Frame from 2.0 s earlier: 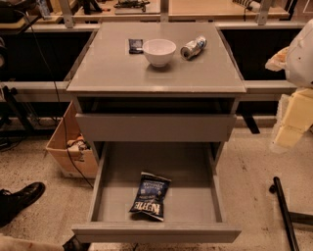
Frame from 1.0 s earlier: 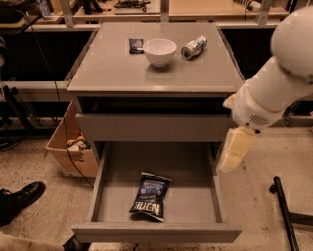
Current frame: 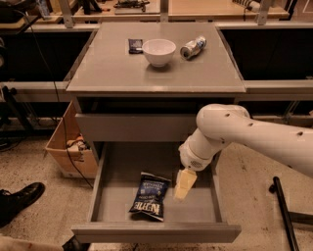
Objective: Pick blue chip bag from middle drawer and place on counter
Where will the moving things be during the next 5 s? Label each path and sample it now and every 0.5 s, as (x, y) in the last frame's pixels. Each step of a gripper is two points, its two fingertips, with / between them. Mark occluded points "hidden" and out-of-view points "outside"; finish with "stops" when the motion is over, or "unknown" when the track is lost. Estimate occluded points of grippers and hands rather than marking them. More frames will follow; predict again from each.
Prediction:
blue chip bag: (151, 196) (151, 196) (151, 196) (151, 196) (151, 196) (150, 196) (150, 197) (147, 194) (149, 187) (161, 179) (180, 169)
robot gripper: (179, 149)/(178, 199) (174, 153)/(170, 202) (164, 159)/(156, 206) (152, 163)/(145, 205) (147, 165)/(141, 205) (150, 169)/(145, 208) (151, 175)/(147, 210) (146, 179)/(143, 201) (147, 176)/(146, 191) (162, 167)/(159, 182) (183, 154)/(179, 170)

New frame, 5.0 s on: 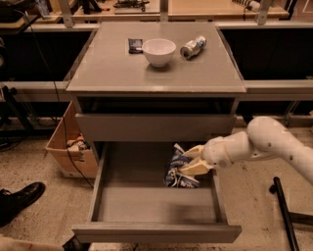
blue chip bag: (180, 169) (179, 161) (178, 154) (172, 137) (156, 104) (140, 66) (132, 56) (124, 59) (116, 63) (113, 64) (112, 66)
robot gripper: (183, 154)/(179, 170) (183, 146)/(179, 162) (182, 138)/(179, 155) (176, 121)/(173, 138) (160, 87)/(157, 104) (145, 49)/(142, 68) (136, 39)/(134, 59) (127, 42)/(125, 62) (119, 48)/(117, 66) (117, 49)/(114, 67) (114, 50)/(111, 68)

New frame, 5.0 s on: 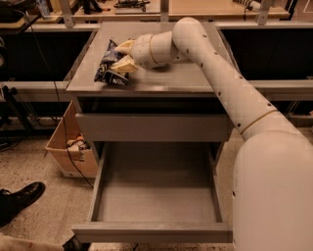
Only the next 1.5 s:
robot gripper: (114, 50)/(111, 68) (118, 31)/(112, 78) (124, 15)/(118, 75) (161, 4)/(149, 69)

